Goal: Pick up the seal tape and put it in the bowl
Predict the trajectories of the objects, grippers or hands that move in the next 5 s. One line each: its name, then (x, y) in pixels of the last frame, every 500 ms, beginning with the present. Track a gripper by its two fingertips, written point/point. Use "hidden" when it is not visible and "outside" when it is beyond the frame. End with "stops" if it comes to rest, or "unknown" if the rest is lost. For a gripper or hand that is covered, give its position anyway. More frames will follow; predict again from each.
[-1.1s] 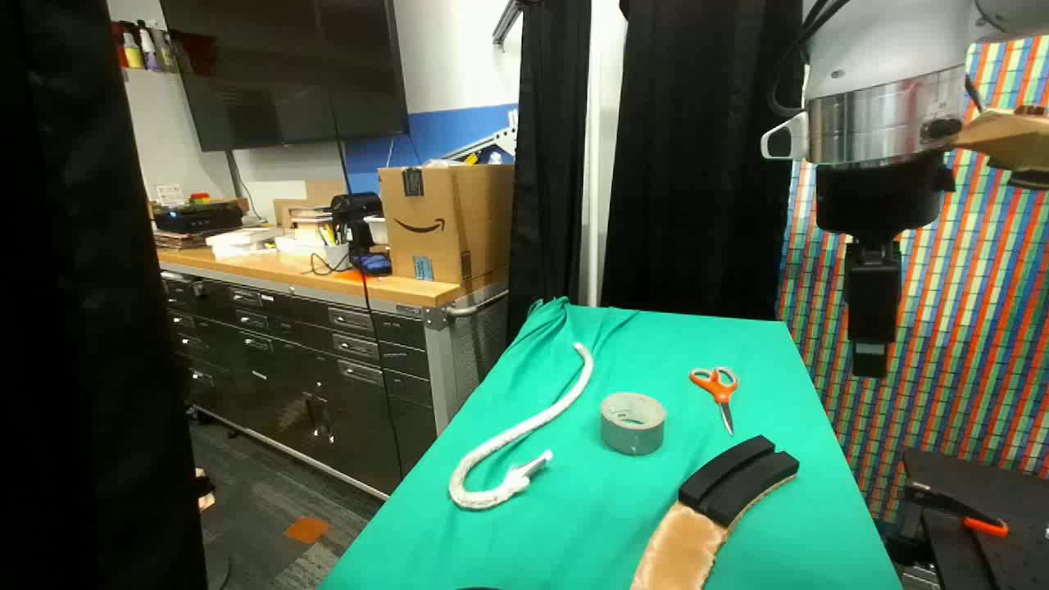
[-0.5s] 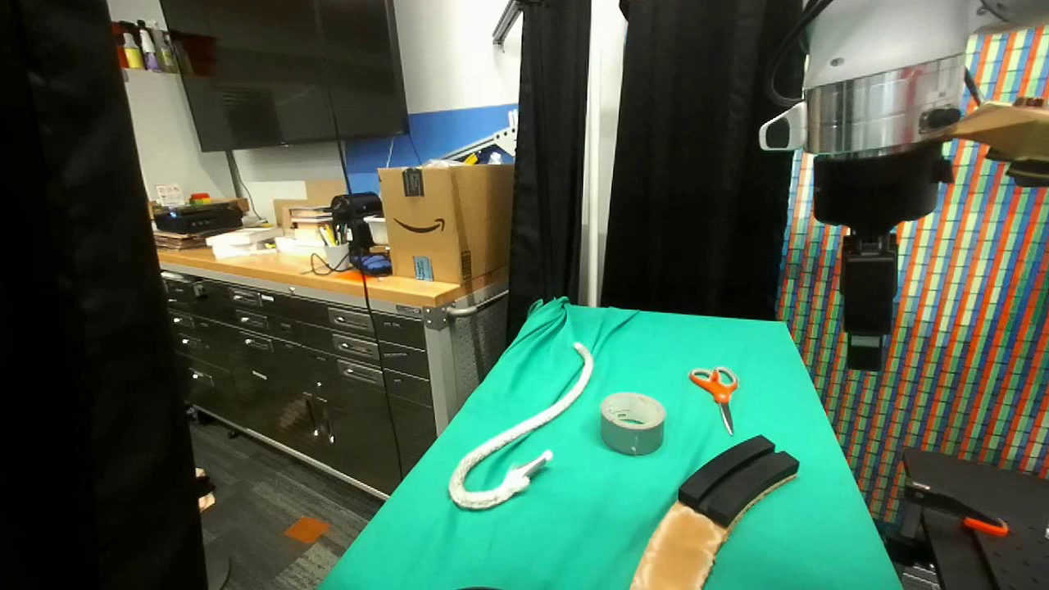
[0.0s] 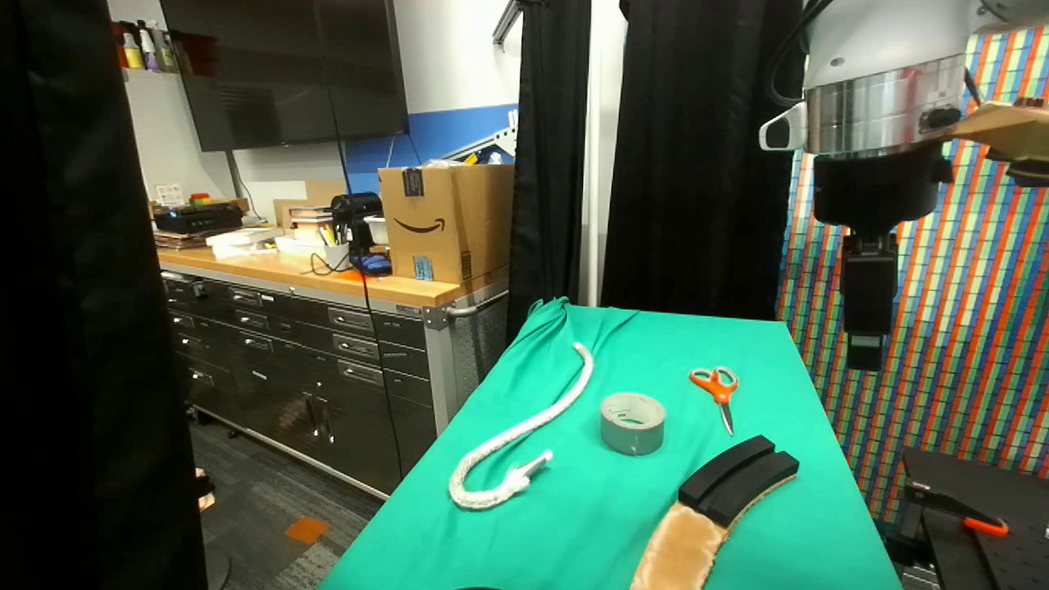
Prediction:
gripper: (861, 318)/(860, 365) (861, 318)/(860, 365) (863, 322)/(862, 370) (814, 302)/(803, 332) (752, 289)/(721, 303) (747, 316)/(711, 335) (755, 347)/(720, 370) (724, 355)/(688, 377) (698, 374)/(661, 393) (676, 380)/(637, 394) (674, 392)/(635, 407)

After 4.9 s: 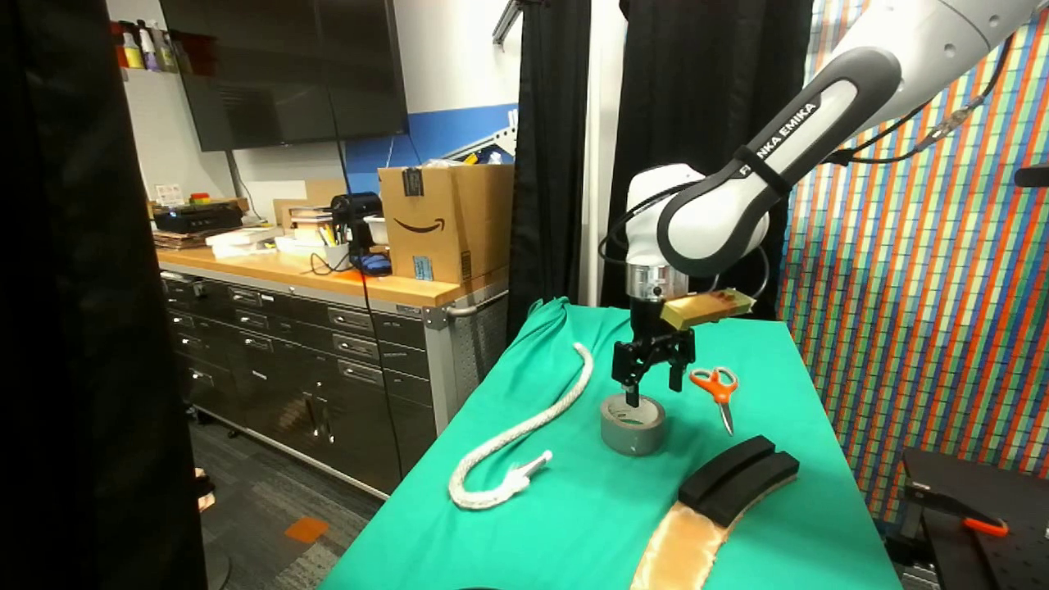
grey duct tape roll: (633, 423) (633, 423) (632, 425) (633, 424) (625, 406) (632, 365) (638, 395) (612, 473) (546, 539) (502, 584) (483, 588)
gripper: (674, 390)/(635, 406) (675, 401)/(638, 418) (669, 419)/(646, 431) (657, 422)/(651, 425) (649, 404)/(643, 407) (653, 357)/(647, 361) (656, 373)/(652, 379) (627, 441)/(623, 450) (569, 501)/(563, 512) (532, 551)/(525, 564) outside

